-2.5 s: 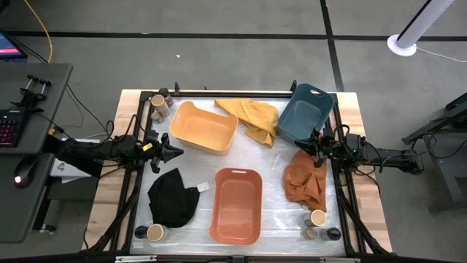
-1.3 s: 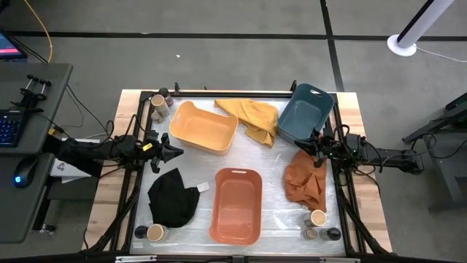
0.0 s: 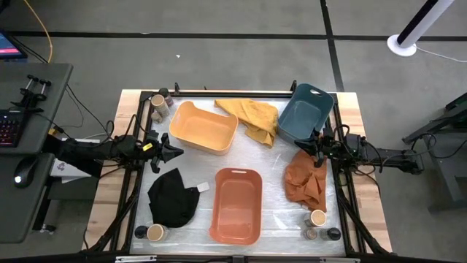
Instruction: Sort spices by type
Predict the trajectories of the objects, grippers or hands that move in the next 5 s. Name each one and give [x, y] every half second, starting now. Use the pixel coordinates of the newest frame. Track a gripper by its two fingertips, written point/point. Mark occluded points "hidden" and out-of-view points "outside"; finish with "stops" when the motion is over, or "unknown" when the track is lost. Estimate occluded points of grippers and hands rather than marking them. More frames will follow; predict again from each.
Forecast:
robot's right gripper: [294, 142]/[294, 142] [294, 142]/[294, 142] [294, 142]/[294, 142] [294, 142]/[294, 142] [294, 142]/[294, 142] [294, 142]/[294, 142] [301, 129]/[301, 129] [301, 144]/[299, 140] [315, 197]/[318, 187] [326, 227]/[335, 216] [321, 229]/[329, 217]

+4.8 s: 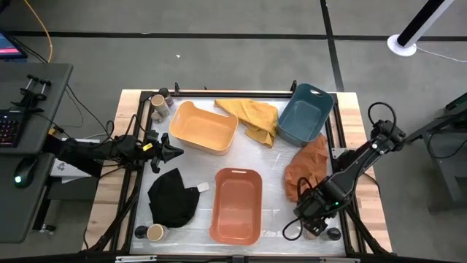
robot's right gripper: [322, 228]/[331, 217] [318, 225]/[327, 212] [318, 229]/[327, 213] [315, 226]/[325, 211] [313, 229]/[323, 214] [315, 227]/[322, 214] [274, 172]/[285, 163] [289, 103]/[303, 98] [300, 102]/[312, 100] [299, 101]/[312, 102] [296, 97]/[313, 95]

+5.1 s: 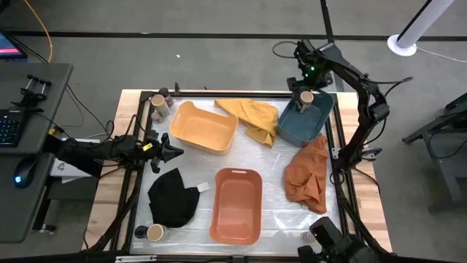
robot's left gripper: [184, 152]/[184, 152] [184, 152]/[184, 152] [184, 152]/[184, 152] [177, 138]/[176, 139] [178, 182]/[171, 193] [162, 215]/[160, 228] [158, 224]/[157, 238] [161, 225]/[158, 239] [162, 220]/[157, 243] [155, 220]/[154, 241] [158, 223]/[153, 245]
robot's right gripper: [294, 93]/[311, 90] [260, 112]/[272, 103] [249, 173]/[260, 158] [265, 191]/[278, 173] [268, 179]/[277, 159] stops

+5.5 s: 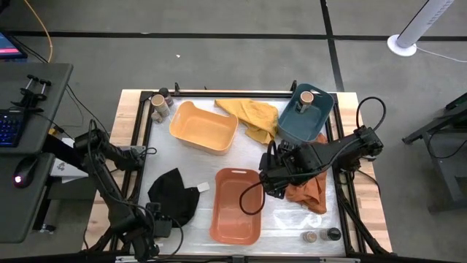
glass spice jar with wooden lid: hidden [167, 232] [211, 169] [250, 138] [282, 115] [286, 112] [286, 109] [287, 116] [287, 120] [293, 123] [295, 123]
robot's left gripper: [159, 223]/[155, 244] [163, 219]/[162, 234] [203, 155]/[206, 168] [258, 112]/[263, 123] [278, 111]/[282, 121] [280, 105]/[284, 115] [280, 102]/[284, 112] [283, 114]/[286, 124] [284, 113]/[287, 124] [285, 111]/[288, 125] [276, 94]/[279, 110]
robot's right gripper: [269, 180]/[276, 158] [272, 176]/[279, 155] [272, 145]/[288, 130] [286, 97]/[307, 93] [295, 83]/[316, 78] [316, 73]/[324, 72] [311, 104]/[311, 104] [294, 111]/[294, 111] [292, 116]/[292, 116] [293, 117]/[293, 117] [292, 110]/[292, 110]

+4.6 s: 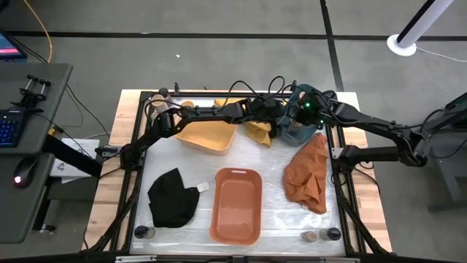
glass spice jar with wooden lid: [295, 124] [295, 123] [295, 122] [296, 120] [297, 118] [300, 117] [302, 116] [301, 111] [305, 107] stops
robot's left gripper: [285, 111]/[288, 125] [270, 91]/[274, 106] [258, 89]/[261, 102] [248, 77]/[250, 91] [206, 51]/[211, 69] [188, 47]/[195, 66] [190, 50]/[196, 68] [189, 50]/[196, 68] [181, 65]/[191, 80] [163, 67]/[177, 74] [153, 83]/[168, 85]
robot's right gripper: [293, 118]/[293, 118] [292, 113]/[292, 113] [291, 130]/[291, 130] [296, 122]/[296, 122] [291, 117]/[291, 117] [286, 117]/[286, 117] [301, 114]/[301, 114] [312, 109]/[312, 109] [313, 100]/[313, 100] [303, 98]/[303, 98] [299, 100]/[299, 100]

